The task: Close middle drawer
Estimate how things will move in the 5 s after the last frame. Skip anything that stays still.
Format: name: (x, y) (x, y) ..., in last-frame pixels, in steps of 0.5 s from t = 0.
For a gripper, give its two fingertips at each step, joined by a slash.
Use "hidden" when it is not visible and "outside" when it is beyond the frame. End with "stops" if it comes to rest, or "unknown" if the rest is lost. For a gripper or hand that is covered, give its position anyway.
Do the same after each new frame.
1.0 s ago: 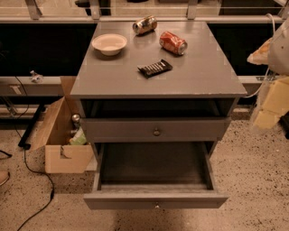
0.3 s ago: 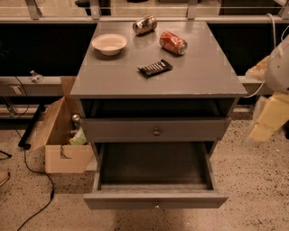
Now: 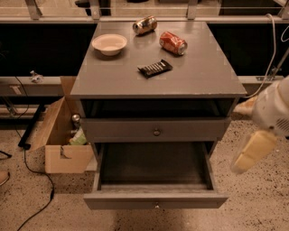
grey wooden drawer with knob: (155, 175) (155, 175) (155, 175) (155, 175) (155, 175) (155, 175) (155, 175) (155, 175) (155, 174) (155, 172) (155, 168)
robot gripper: (234, 110)/(235, 170) (225, 132)/(221, 187) (207, 149)/(201, 200) (205, 154)/(200, 203) (198, 169)/(196, 213) (190, 190)/(190, 216) (185, 208)/(186, 214) (183, 209)/(184, 213) (182, 204)/(183, 208) (181, 203)/(182, 206) (181, 198)/(182, 201)

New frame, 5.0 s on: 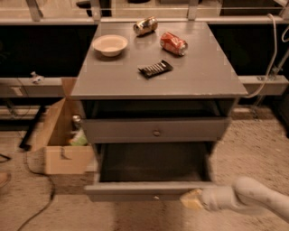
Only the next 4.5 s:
grey wooden drawer with knob: (155, 168) (155, 164) (155, 161) (155, 158) (155, 154) (154, 151) (154, 148) (154, 146) stops
robot gripper: (181, 198)/(182, 201) (181, 195)/(182, 198) (182, 188)/(182, 191) (180, 180)/(181, 183) (177, 173)/(178, 176) (174, 168)/(174, 171) (171, 165)/(172, 168) (171, 163)/(171, 166) (169, 161)/(170, 164) (174, 162)/(174, 165)

